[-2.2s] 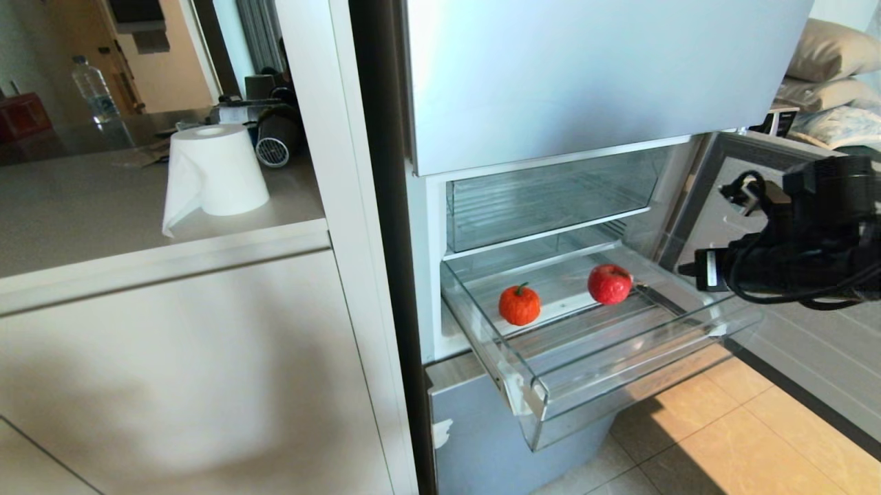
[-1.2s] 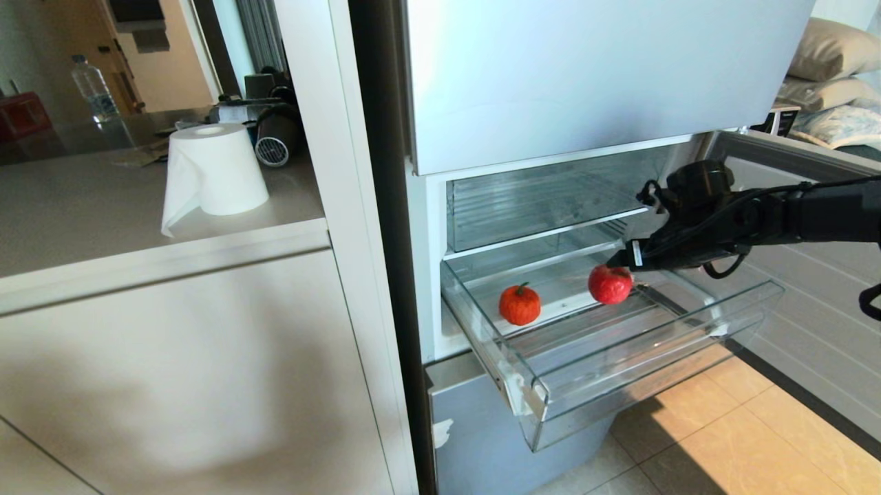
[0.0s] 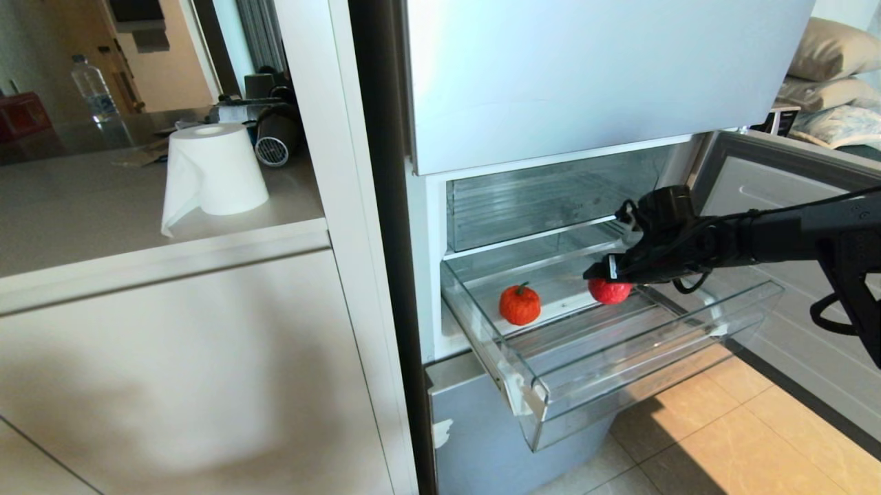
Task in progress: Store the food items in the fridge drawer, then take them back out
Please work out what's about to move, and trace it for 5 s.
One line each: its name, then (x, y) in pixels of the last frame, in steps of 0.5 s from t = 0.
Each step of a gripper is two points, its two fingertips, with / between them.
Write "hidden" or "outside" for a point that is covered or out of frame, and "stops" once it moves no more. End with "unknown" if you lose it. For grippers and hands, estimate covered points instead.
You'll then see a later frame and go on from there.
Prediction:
red apple: (610, 285) (610, 285) (610, 285) (611, 282) (618, 271) (656, 253) (761, 287) (863, 342) hidden hidden hidden
small orange pumpkin: (519, 305) (519, 305) (519, 305) (519, 305) (519, 305) (519, 305) (519, 305) (519, 305) (519, 305) (519, 305) (461, 307)
robot's right gripper: (581, 272)/(629, 273) (581, 271)/(629, 272) (578, 273)/(625, 273) (583, 276)/(617, 276) (592, 260)/(626, 260) (624, 244)/(664, 244) (718, 245)/(772, 244) (872, 384)/outside outside outside outside

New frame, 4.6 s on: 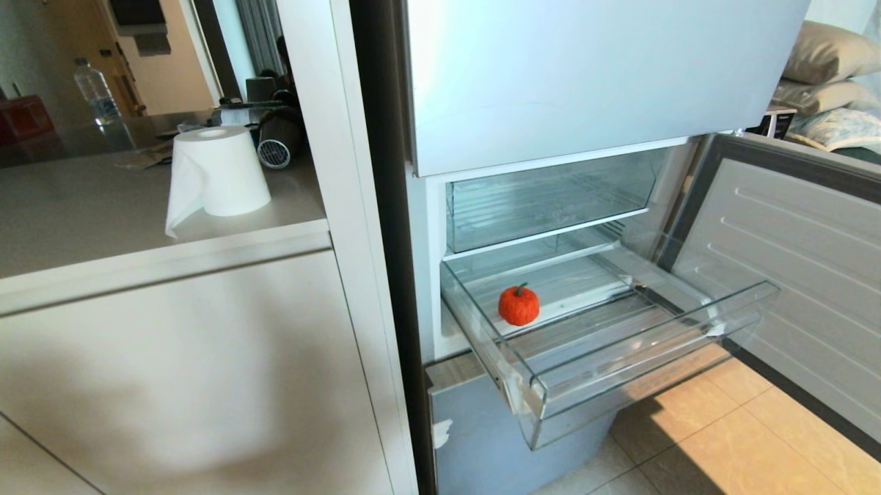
small orange pumpkin: (519, 305) (447, 307) (370, 313) (335, 320) stops
robot's right gripper: outside outside outside (590, 355)/outside outside outside outside outside outside outside outside

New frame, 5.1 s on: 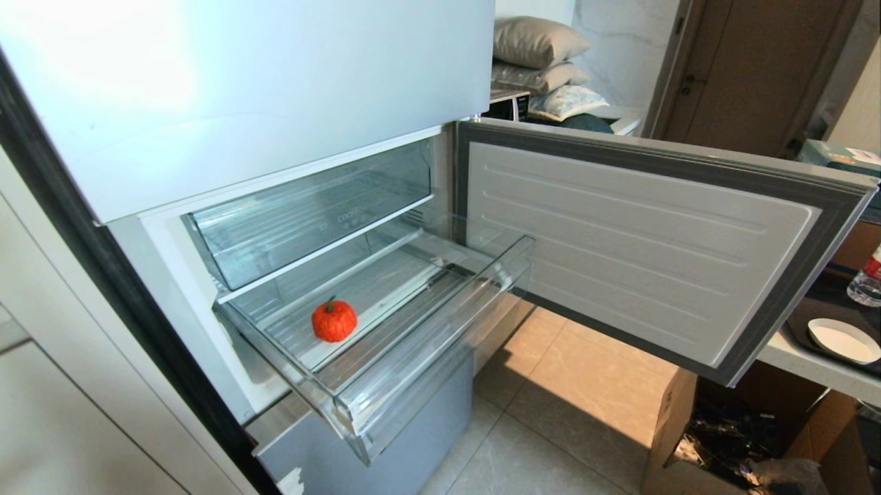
small orange pumpkin: (335, 320) (335, 320) (335, 320) (335, 320) (335, 320) (335, 320) (335, 320) (335, 320) (335, 320) (358, 315) (465, 304)

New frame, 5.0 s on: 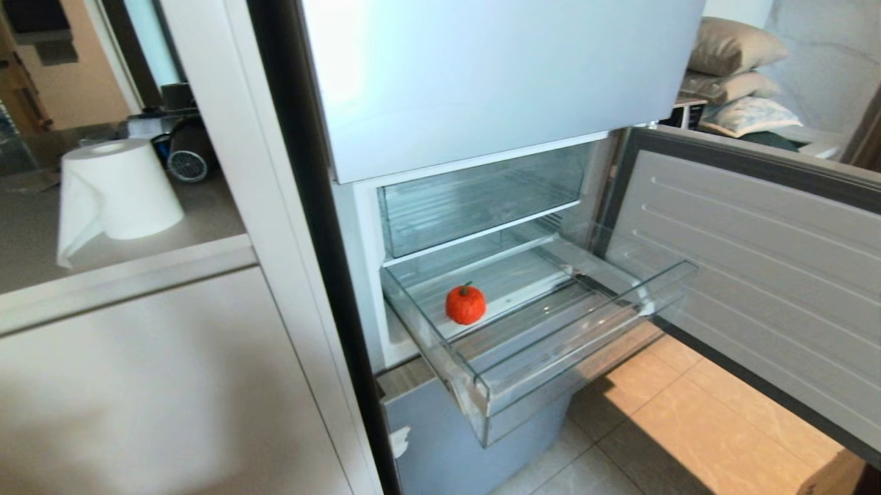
small orange pumpkin: (465, 304) (557, 312) (583, 317) (593, 319) (593, 319) (593, 319) (593, 319) (591, 319) (607, 314) (717, 316) (800, 350)
robot's right gripper: outside outside outside (797, 341)/(832, 339) (651, 317)/(700, 315) (592, 309)/(642, 306) (575, 312)/(626, 309) (572, 319)/(608, 317) (584, 315)/(621, 312) (664, 295)/(713, 292) (858, 410)/outside

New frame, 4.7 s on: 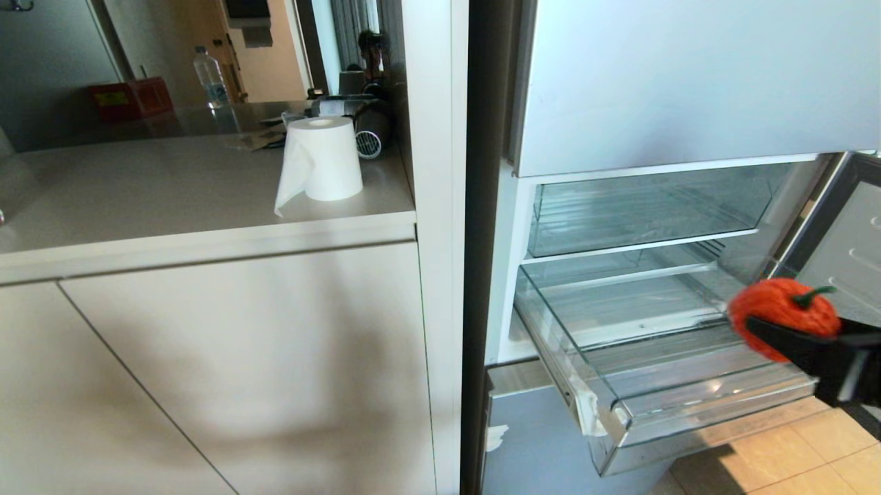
small orange pumpkin: (783, 319) (815, 378) (846, 437) (875, 492) (874, 492) (874, 492) (871, 491) hidden hidden hidden hidden
robot's right gripper: (756, 318)/(813, 315) outside outside outside outside outside outside outside outside outside outside

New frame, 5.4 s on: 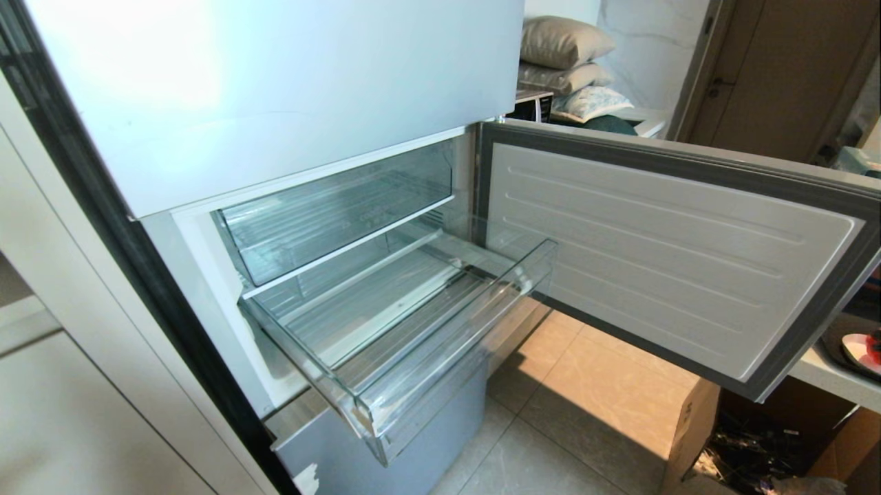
robot's right gripper: (877, 335)/outside (862, 327)/outside (855, 324)/outside (871, 309)/outside outside outside outside outside outside outside outside

